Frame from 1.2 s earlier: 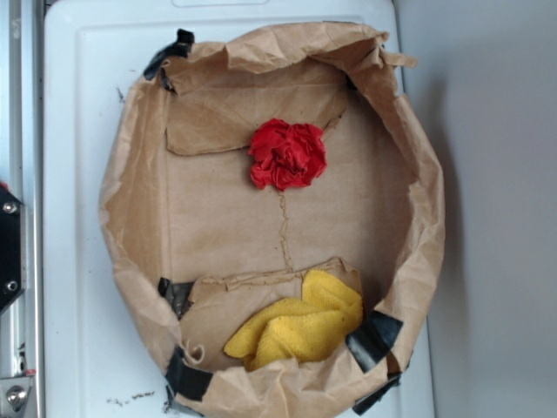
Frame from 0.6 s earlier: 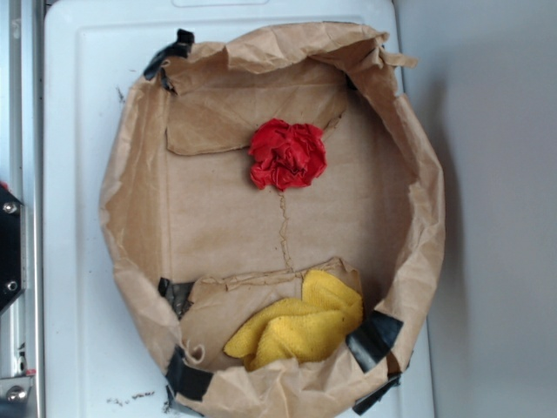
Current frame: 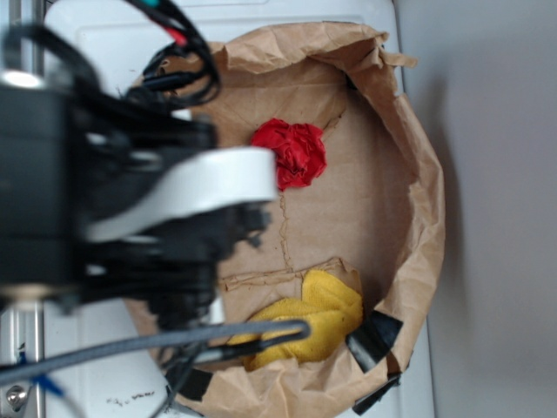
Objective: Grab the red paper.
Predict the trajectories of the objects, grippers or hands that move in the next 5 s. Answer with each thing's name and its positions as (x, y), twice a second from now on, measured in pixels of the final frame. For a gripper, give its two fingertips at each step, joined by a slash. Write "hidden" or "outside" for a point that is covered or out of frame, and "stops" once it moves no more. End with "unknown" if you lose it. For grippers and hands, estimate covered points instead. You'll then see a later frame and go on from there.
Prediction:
crumpled red paper: (288, 154) (288, 154) (288, 154) (288, 154) (288, 154) (288, 154) (290, 154) (295, 158) (308, 160) (328, 159) (319, 159)
black robot gripper: (209, 305)/(184, 120) (264, 286)/(234, 116) (268, 282)/(237, 117) (266, 248)/(244, 99) (269, 220)/(255, 90) (278, 199)/(269, 93) (291, 188)/(281, 114) (301, 189)/(290, 127) (314, 193)/(302, 128) (338, 192)/(324, 126) (337, 191)/(321, 124)

